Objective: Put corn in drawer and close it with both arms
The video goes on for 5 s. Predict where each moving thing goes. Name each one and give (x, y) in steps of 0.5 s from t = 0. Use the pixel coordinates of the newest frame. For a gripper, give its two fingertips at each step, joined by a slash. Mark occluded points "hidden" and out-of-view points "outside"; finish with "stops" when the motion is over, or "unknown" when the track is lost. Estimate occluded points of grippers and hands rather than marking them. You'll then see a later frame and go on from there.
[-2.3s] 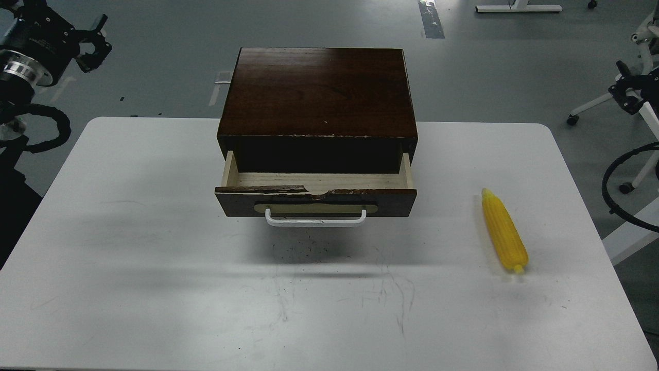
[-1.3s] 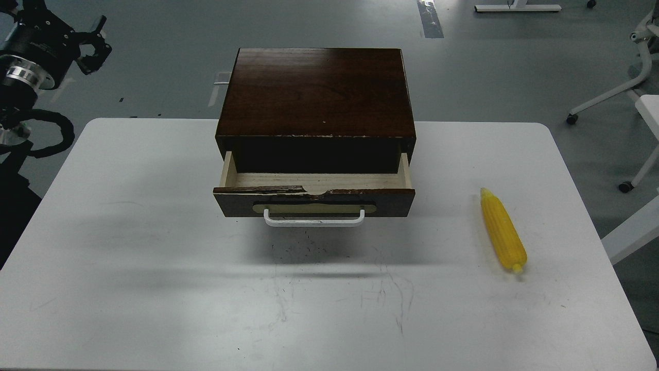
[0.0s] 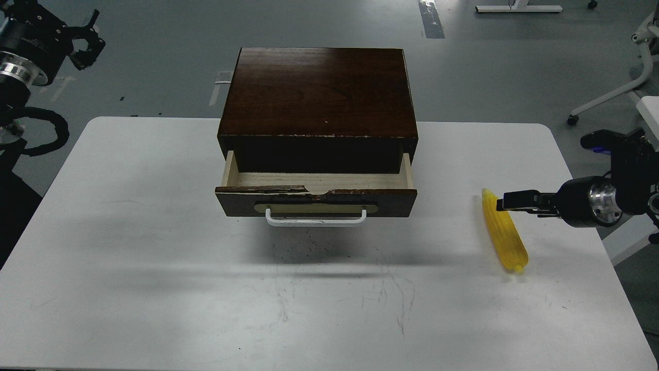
yellow corn cob: (505, 231) (505, 228) (507, 225) (476, 131) (416, 27) (340, 100) (320, 153) (322, 171) (327, 178) stops
robot's left gripper: outside/(86, 6) outside/(84, 15) outside/(75, 17) outside/(72, 17) outside/(63, 10) outside/(57, 11) outside/(58, 11) outside/(57, 14) outside/(60, 14) outside/(63, 11) outside
robot's right gripper: (498, 204)/(536, 211) (485, 228)/(515, 233) (499, 232)/(504, 233) (545, 72)/(548, 72) (422, 30)/(425, 29) (349, 117)/(349, 116) (343, 172)/(344, 163) (339, 184)/(344, 147) (328, 174)/(335, 133) (324, 17)/outside outside

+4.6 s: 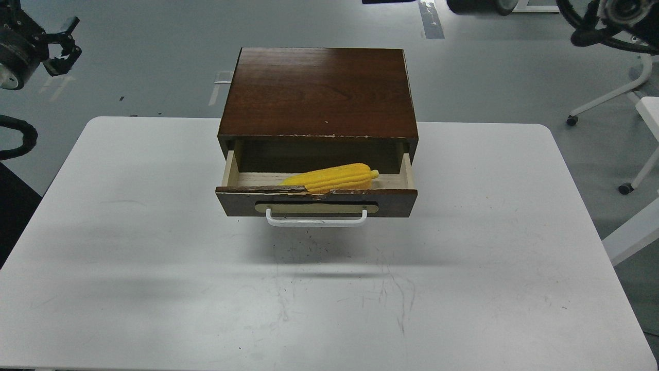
yellow corn cob: (328, 178) (328, 178) (328, 178) (328, 178) (328, 178) (326, 175) (326, 163) hidden hidden hidden hidden
wooden drawer with white handle: (316, 183) (316, 183) (316, 183) (316, 183) (316, 183) (315, 180) (316, 166) (317, 154) (317, 152) (317, 147) (317, 146)
robot's left gripper: outside/(68, 3) outside (359, 25)/(359, 25) (392, 212)/(392, 212) (337, 243)/(337, 243) (318, 222)/(318, 222) (299, 202)/(299, 202) (283, 190)/(283, 190) (286, 187)/(286, 187) (288, 178)/(288, 178) (281, 174)/(281, 174)
robot's right gripper: outside outside outside/(621, 28) (635, 65)/(586, 100) (640, 62)/(589, 96) (640, 61)/(590, 95) stops

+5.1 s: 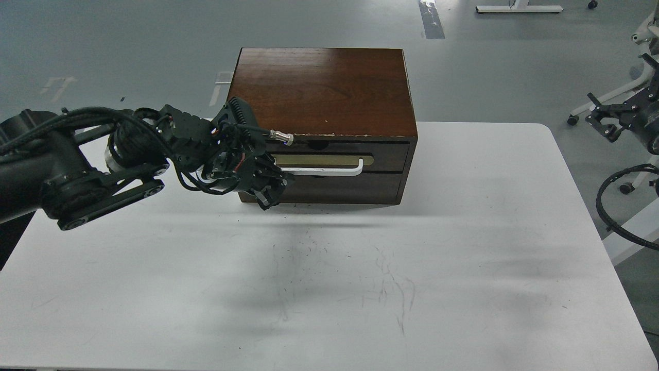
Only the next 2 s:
robot's left gripper: (285, 175)/(285, 175) (320, 198)/(320, 198) outside/(242, 15) outside outside/(32, 71)
robot's right gripper: (645, 59)/(594, 94) (647, 60)/(596, 95) (655, 57)/(603, 93) outside/(618, 82) (649, 57)/(593, 85)

